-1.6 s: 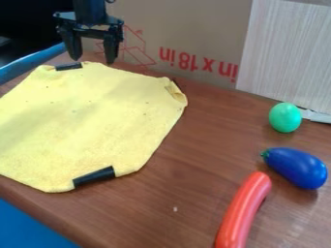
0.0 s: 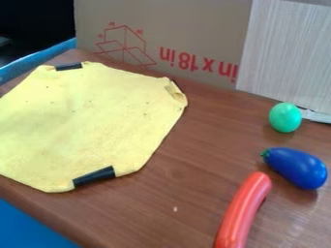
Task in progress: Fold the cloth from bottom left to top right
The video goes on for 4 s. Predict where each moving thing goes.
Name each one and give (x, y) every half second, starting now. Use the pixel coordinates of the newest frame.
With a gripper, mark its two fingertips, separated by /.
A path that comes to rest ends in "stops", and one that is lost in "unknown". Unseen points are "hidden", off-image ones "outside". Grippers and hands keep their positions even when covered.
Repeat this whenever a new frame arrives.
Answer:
yellow cloth with black tape: (79, 122) (79, 122) (79, 122) (76, 123) (72, 124) (82, 120) (95, 116) (103, 112) (113, 109)
black robot gripper: outside outside outside outside outside outside (58, 81)/(64, 80) (98, 77)/(103, 76) (131, 75)/(136, 74)

